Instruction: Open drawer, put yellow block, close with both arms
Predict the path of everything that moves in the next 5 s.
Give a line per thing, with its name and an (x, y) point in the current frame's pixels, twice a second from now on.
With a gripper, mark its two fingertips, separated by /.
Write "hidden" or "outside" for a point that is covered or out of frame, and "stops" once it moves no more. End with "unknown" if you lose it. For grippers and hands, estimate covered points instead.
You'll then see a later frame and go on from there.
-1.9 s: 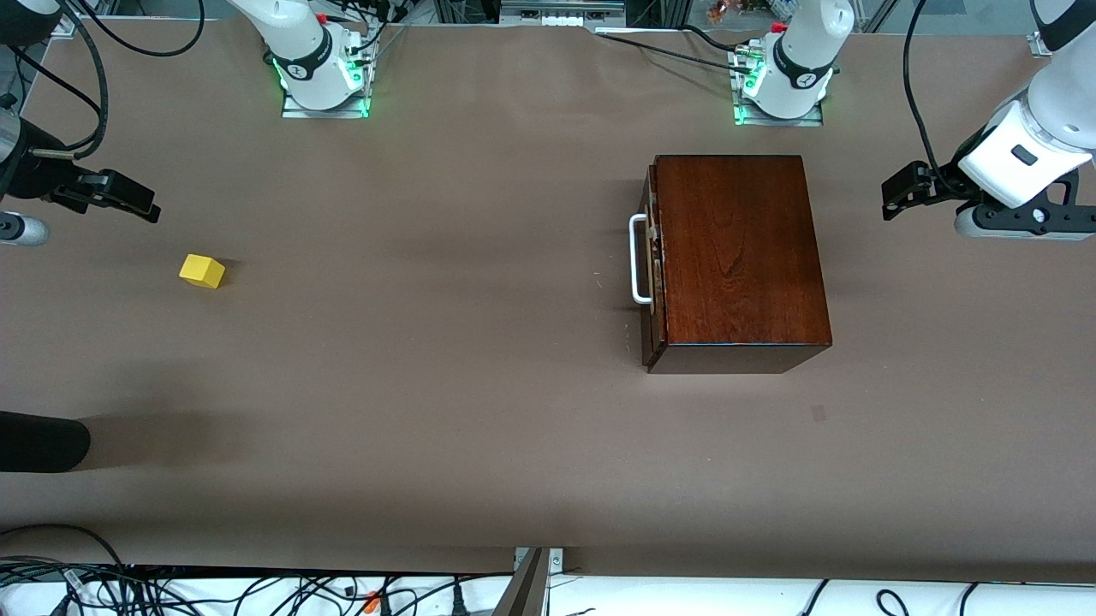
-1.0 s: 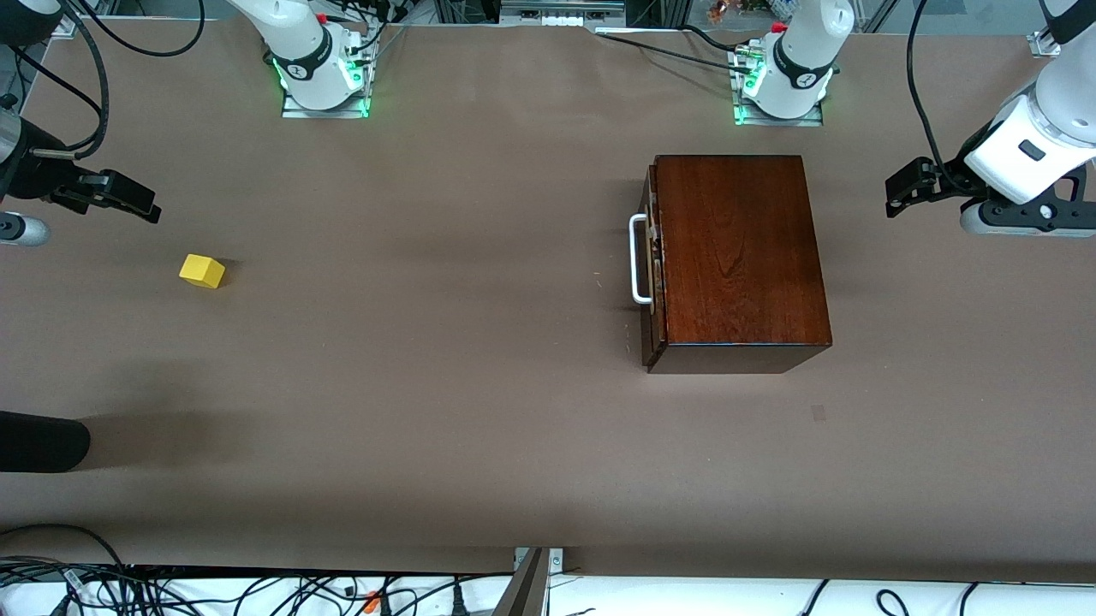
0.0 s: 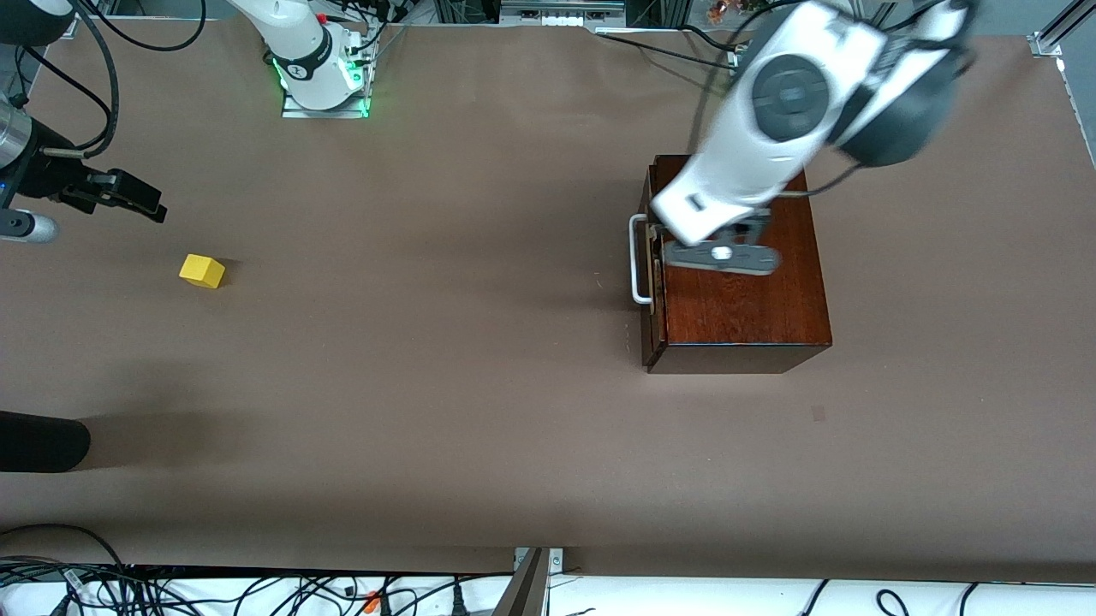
wooden drawer with white handle: (718, 260) (718, 260) (718, 260) (718, 260) (718, 260) (713, 260) (692, 260) (673, 260) (668, 260) stops
robot's left gripper: (662, 229)/(722, 235) (582, 246)/(636, 248) (585, 261)/(635, 262) (593, 267)/(641, 269) (596, 263)/(642, 264) (586, 263)/(633, 265) (564, 261)/(611, 265) (541, 262)/(588, 265) (534, 261)/(581, 265) (531, 257)/(578, 260) (549, 243)/(602, 241)

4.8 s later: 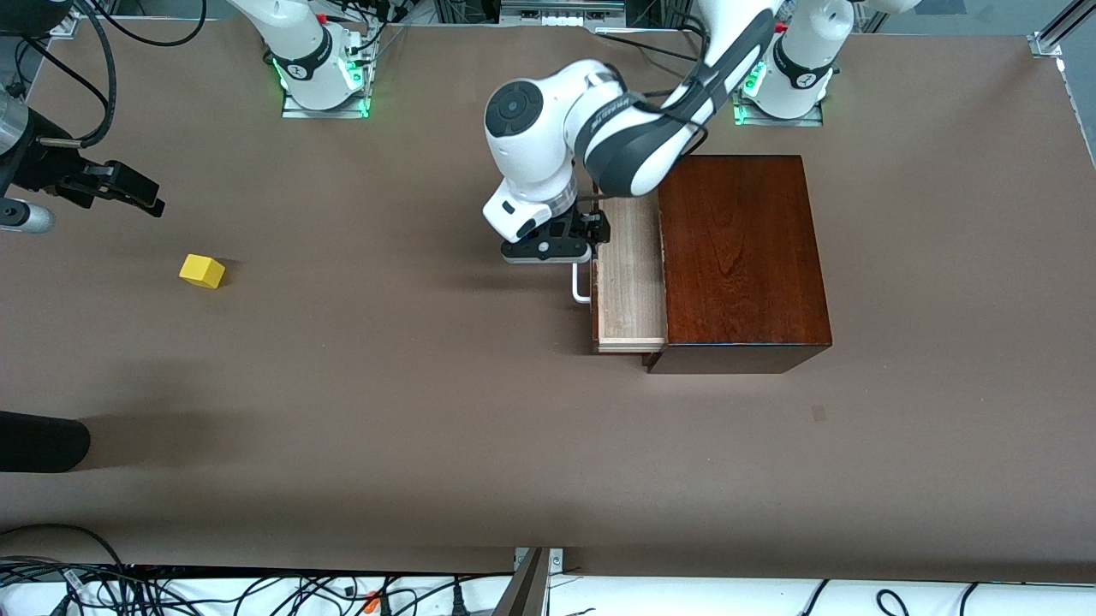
yellow block: (202, 270) (202, 270) (202, 270) (202, 270) (202, 270) (202, 270) (203, 269) (173, 261) (173, 234) (220, 205) (401, 190)
robot's left gripper: (542, 248)/(592, 248) (611, 246)/(674, 245) (762, 254)/(833, 261) (884, 239)/(955, 247) (906, 230)/(975, 234) (901, 229)/(972, 235) (901, 216)/(972, 221) (911, 219)/(986, 225) (910, 218)/(983, 224) stops
robot's right gripper: (93, 202)/(157, 211) (79, 202)/(144, 212) (3, 191)/(64, 205) (98, 254)/(148, 264) (153, 278)/(198, 286) (174, 277)/(217, 285) (187, 274)/(213, 278) (165, 269)/(191, 273) (109, 225)/(138, 236) (202, 202)/(228, 226) (384, 179)/(397, 211)

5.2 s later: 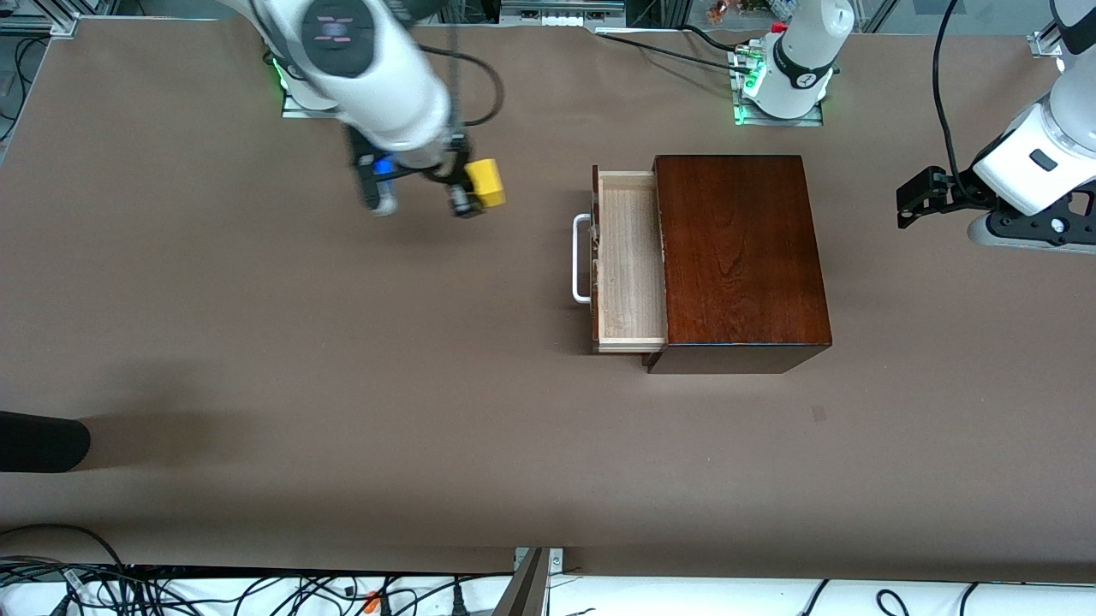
yellow block: (485, 183) (585, 197) (623, 214) (625, 222) (627, 230) stops
robot's left gripper: (902, 222)/(975, 228) (901, 222)/(974, 229) (901, 223)/(974, 229) (901, 223)/(973, 229) (900, 224)/(973, 230) (882, 225)/(953, 234) (763, 204)/(822, 233) (626, 184)/(662, 229) (547, 191)/(556, 240) (545, 202)/(541, 248) (566, 209)/(561, 254)
robot's right gripper: (469, 174)/(478, 206) (578, 186)/(581, 217) (613, 204)/(616, 233) (616, 216)/(618, 243) (618, 214)/(621, 251) (577, 210)/(578, 263) (430, 216)/(461, 268) (242, 227)/(299, 258) (136, 226)/(201, 238) (78, 218)/(144, 221) (83, 218)/(150, 221)

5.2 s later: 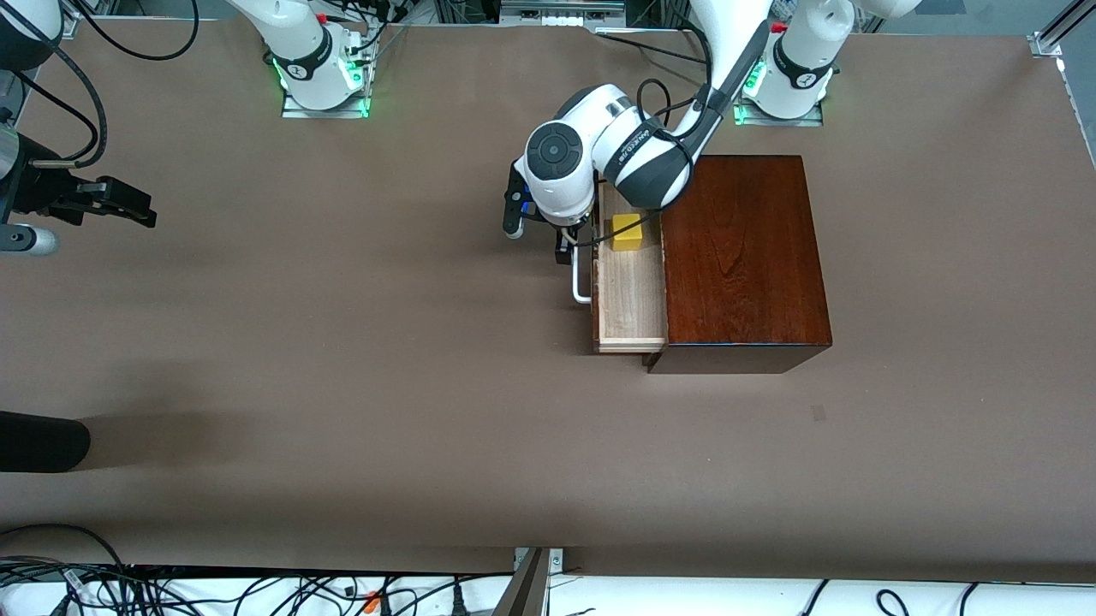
yellow block: (627, 231) (646, 231) (661, 231) hidden hidden hidden hidden hidden hidden hidden hidden
wooden drawer with white handle: (661, 260) (685, 260) (702, 260) (707, 260) (710, 260) (716, 260) stops
robot's left gripper: (574, 208)/(568, 253) (597, 210)/(591, 256) (614, 216)/(609, 263) (618, 217)/(613, 264) (620, 218)/(616, 264) (627, 218)/(623, 265) (636, 224)/(633, 271) (627, 221)/(622, 268) (614, 206)/(621, 256) (680, 182)/(718, 228) (778, 211)/(839, 244)

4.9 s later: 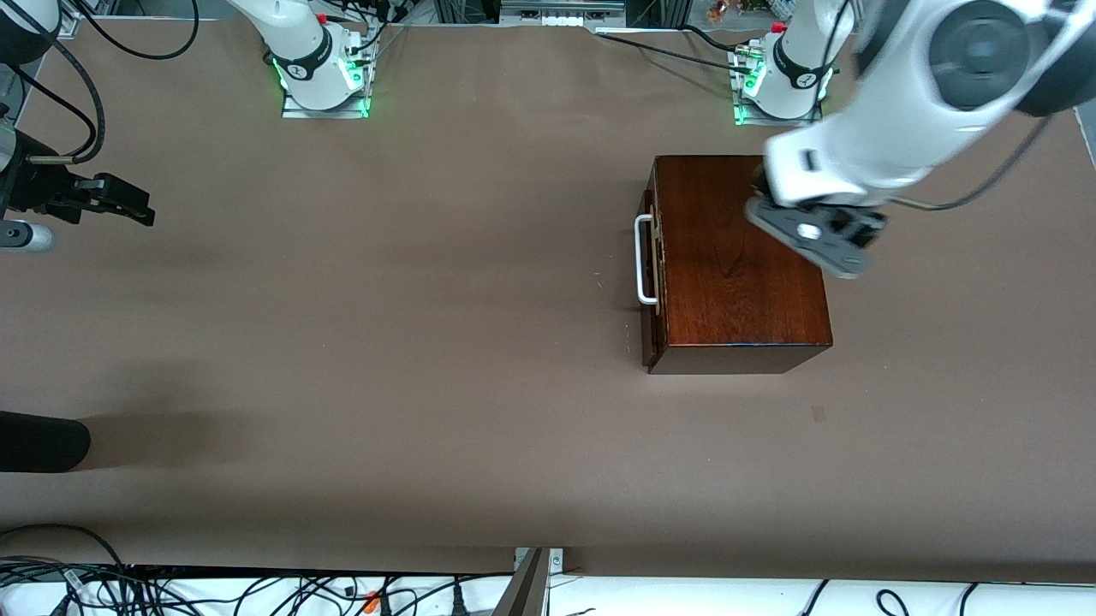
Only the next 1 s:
robot's left gripper: (763, 204)/(820, 241) (863, 242)/(933, 257) (892, 231)/(961, 233)

